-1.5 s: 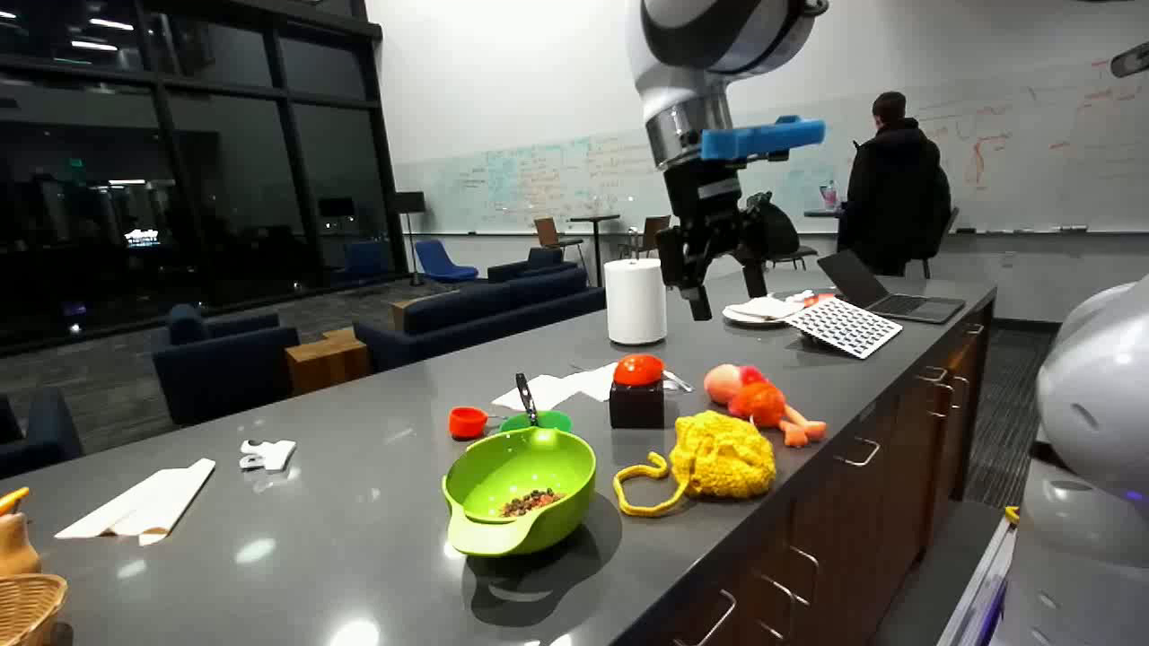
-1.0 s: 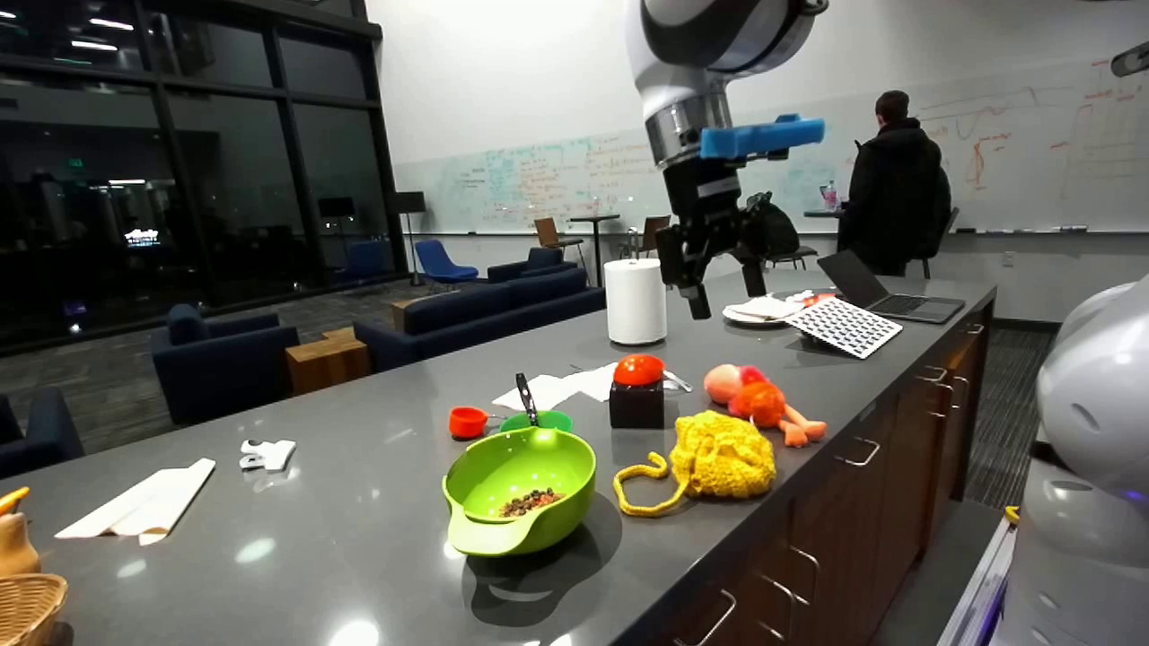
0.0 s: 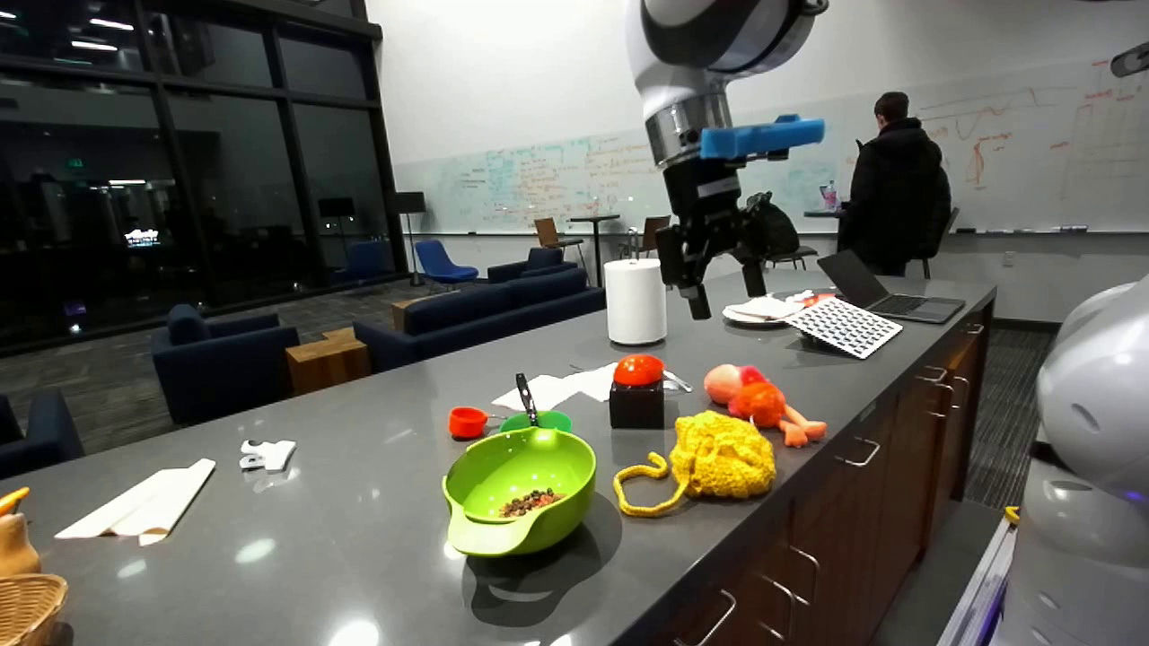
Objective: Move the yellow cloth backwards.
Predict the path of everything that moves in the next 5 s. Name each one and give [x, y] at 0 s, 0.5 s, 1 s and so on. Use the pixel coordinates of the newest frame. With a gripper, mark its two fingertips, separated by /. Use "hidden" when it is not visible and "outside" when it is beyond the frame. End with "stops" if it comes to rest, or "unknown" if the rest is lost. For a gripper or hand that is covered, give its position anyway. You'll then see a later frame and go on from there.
gripper: [754, 298]/[704, 319] [754, 298]/[704, 319] [754, 299]/[704, 319] [750, 304]/[700, 325] [735, 330]/[682, 347] [745, 355]/[689, 371] [746, 358]/[690, 374] [750, 365]/[693, 378] [760, 385]/[703, 386] [755, 409]/[698, 404] [741, 430]/[686, 427]

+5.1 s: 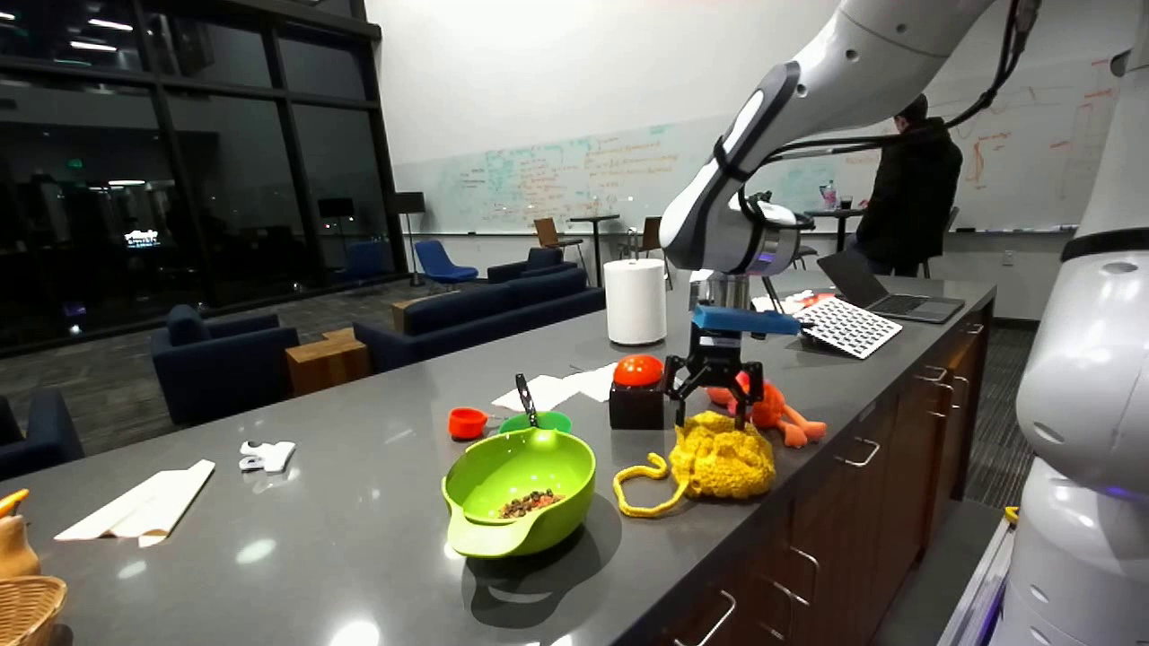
yellow knitted cloth: [718, 458] [717, 459] [716, 459] [712, 456] [708, 453] [708, 426] [684, 384] [641, 356] [618, 362] [594, 369] [579, 376]
gripper: [737, 431]/[683, 427] [725, 439]/[672, 437] [712, 443]/[680, 442] [688, 428]/[685, 428] [685, 418]/[681, 418] [694, 379]/[691, 380] [676, 325]/[673, 326] [629, 292]/[626, 292] [583, 271]/[580, 271] [566, 287]/[563, 288] [577, 329]/[574, 330]

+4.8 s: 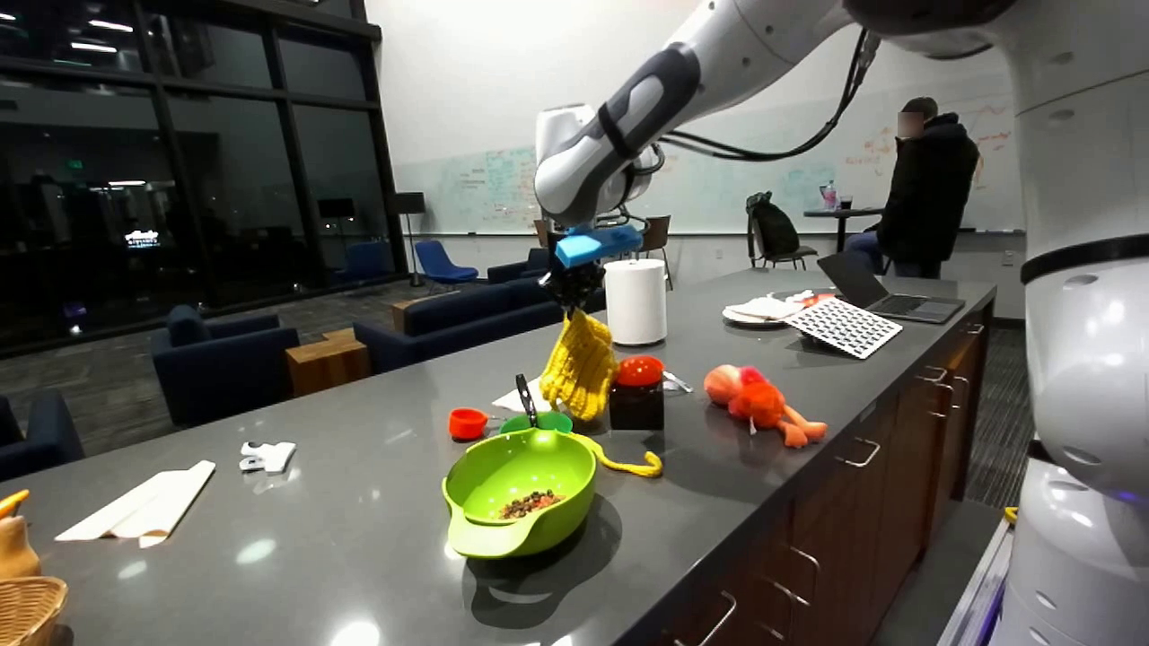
gripper: [575, 318]/[573, 319] [578, 338]/[573, 340] [592, 332]/[565, 341] [656, 314]/[613, 328] [732, 327]/[683, 336] [777, 381]/[738, 390] [763, 409]/[738, 408] [764, 411]/[739, 411] [703, 418]/[675, 422] [657, 437]/[625, 451] [653, 463]/[622, 489]

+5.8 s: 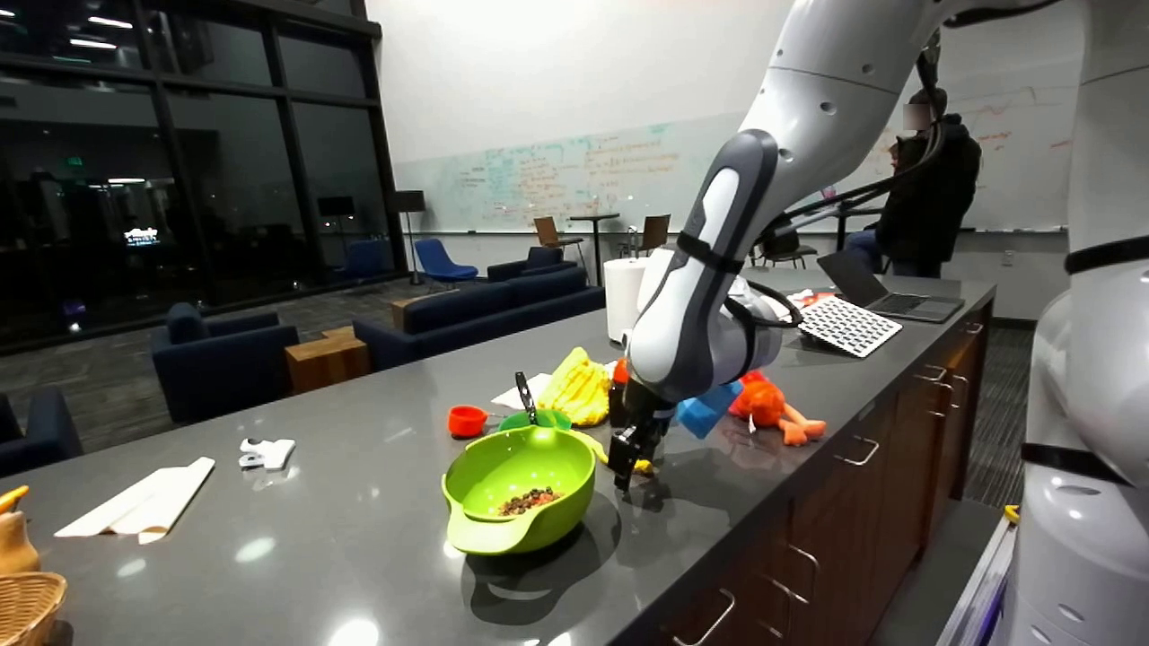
gripper: [643, 466]/[621, 489] [629, 479]/[620, 489] [623, 476]/[622, 477] [604, 437]/[603, 439] [573, 408]/[572, 409] [550, 374]/[549, 375] [533, 362]/[531, 363] [525, 356]/[517, 361] [536, 358]/[508, 371] [572, 405]/[529, 423] [622, 403]/[572, 423]

